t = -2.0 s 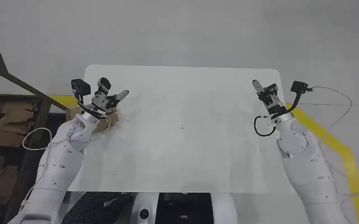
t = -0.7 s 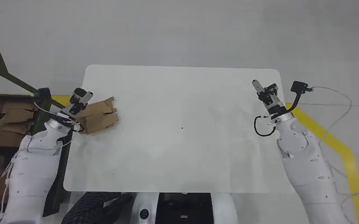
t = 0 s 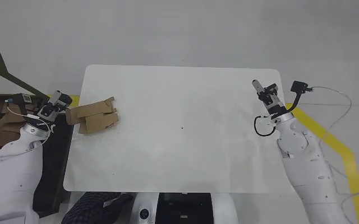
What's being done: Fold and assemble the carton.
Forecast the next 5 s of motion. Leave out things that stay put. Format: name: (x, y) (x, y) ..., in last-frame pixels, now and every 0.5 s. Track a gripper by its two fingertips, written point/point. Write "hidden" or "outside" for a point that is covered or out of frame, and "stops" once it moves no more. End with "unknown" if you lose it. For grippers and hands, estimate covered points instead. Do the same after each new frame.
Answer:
brown cardboard carton: (94, 116) (94, 116) (94, 116) (94, 116) (87, 111) (80, 106) (81, 101) (106, 101) (146, 110) (168, 113) (174, 115)
robot's left gripper: (67, 95)/(58, 92) (61, 101)/(52, 95) (48, 115)/(42, 104) (64, 120)/(67, 108) (72, 115)/(73, 110) (61, 106)/(61, 106) (45, 91)/(45, 91) (80, 84)/(80, 84) (127, 89)/(127, 89) (162, 92)/(162, 92) (163, 93)/(162, 93)

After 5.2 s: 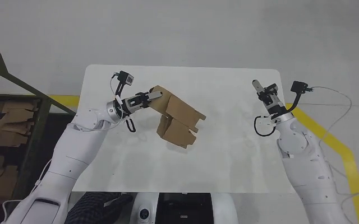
brown cardboard carton: (176, 116) (176, 116) (176, 116) (176, 116) (176, 116) (176, 116) (176, 117) (177, 118) (177, 118) (178, 119) (187, 114)
robot's right gripper: (253, 82)/(266, 84) (253, 82)/(266, 84) (253, 82)/(266, 84) (253, 82)/(266, 84) (237, 94)/(246, 92) (214, 113)/(219, 108) (199, 120)/(199, 115) (194, 123)/(191, 118) (198, 120)/(194, 118) (197, 119)/(196, 119) (202, 117)/(202, 117)

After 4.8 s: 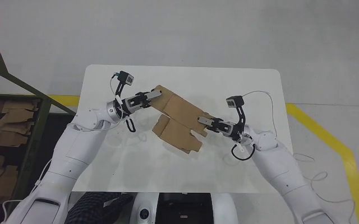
brown cardboard carton: (179, 119) (198, 105) (195, 102) (193, 100) (193, 99) (190, 100) (185, 107) (180, 134) (181, 143) (184, 136) (194, 110)
robot's left gripper: (163, 94)/(161, 92) (161, 97)/(154, 92) (161, 97)/(154, 92) (168, 109)/(164, 104) (177, 112)/(177, 109) (181, 107)/(181, 107) (172, 115)/(172, 115) (163, 141)/(163, 141) (166, 146)/(166, 146) (161, 134)/(160, 135) (141, 109)/(135, 105)
robot's right gripper: (198, 118)/(198, 118) (216, 108)/(216, 108) (215, 104)/(215, 104) (209, 106)/(209, 106) (210, 106)/(209, 107) (208, 106)/(208, 107) (228, 110)/(222, 106) (213, 128)/(209, 120) (195, 139)/(194, 135) (197, 130)/(197, 130) (207, 109)/(207, 109)

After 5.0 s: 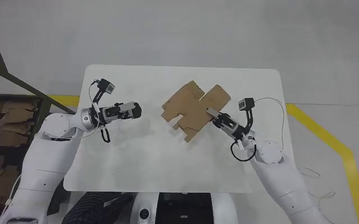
brown cardboard carton: (194, 110) (194, 106) (191, 107) (188, 107) (185, 107) (180, 126) (178, 132) (180, 132) (182, 131) stops
robot's left gripper: (141, 109)/(135, 105) (157, 115)/(155, 111) (166, 111)/(168, 111) (173, 108)/(173, 108) (165, 105)/(165, 105) (159, 121)/(159, 121) (160, 125)/(160, 125) (161, 126)/(161, 126) (151, 113)/(142, 111) (156, 118)/(147, 115) (159, 117)/(148, 114)
robot's right gripper: (207, 109)/(207, 109) (205, 109)/(205, 109) (205, 111)/(205, 111) (203, 111)/(203, 111) (215, 107)/(213, 110) (211, 132)/(204, 126) (201, 140)/(196, 135) (195, 138)/(195, 138) (201, 135)/(200, 135) (199, 141)/(199, 141) (199, 140)/(199, 140)

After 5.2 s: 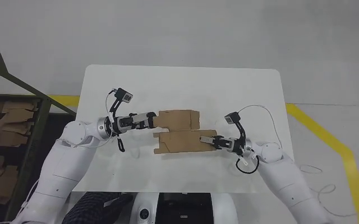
brown cardboard carton: (183, 132) (181, 134) (179, 136) (178, 137) (179, 137) (179, 136) (176, 136) (173, 138) (174, 140) (175, 141) (176, 142)
robot's left gripper: (158, 119)/(147, 116) (159, 121)/(148, 117) (161, 120)/(154, 117) (162, 122)/(162, 123) (162, 124)/(163, 125) (163, 125)/(163, 125) (163, 125)/(163, 125) (164, 128)/(164, 128) (167, 132)/(167, 132) stops
robot's right gripper: (200, 138)/(200, 138) (199, 138)/(199, 138) (197, 141)/(196, 141) (196, 141)/(196, 141) (196, 142)/(196, 142) (196, 142)/(196, 141) (212, 131)/(208, 130) (213, 135)/(203, 129) (200, 137)/(192, 131) (193, 138)/(188, 133) (186, 140)/(182, 138)

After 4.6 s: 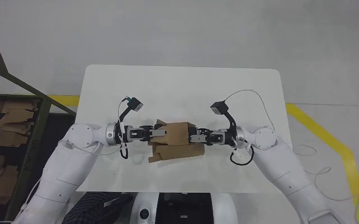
brown cardboard carton: (176, 141) (177, 142) (179, 142) (179, 142) (180, 141) (180, 141) (181, 142) (181, 143) (179, 148) (176, 153) (175, 155)
robot's left gripper: (167, 132)/(167, 132) (167, 134)/(167, 134) (167, 136)/(167, 136) (165, 133)/(163, 134) (165, 132)/(159, 134) (172, 133)/(167, 137) (175, 133)/(171, 137) (166, 131)/(158, 131) (161, 127)/(154, 125) (165, 127)/(156, 125) (163, 125)/(154, 121)
robot's right gripper: (192, 139)/(187, 134) (185, 140)/(182, 137) (182, 140)/(182, 140) (184, 139)/(184, 139) (184, 138)/(184, 138) (181, 138)/(181, 138) (179, 141)/(179, 141) (183, 141)/(183, 141) (181, 148)/(181, 148) (176, 153)/(176, 153) (180, 146)/(180, 146)

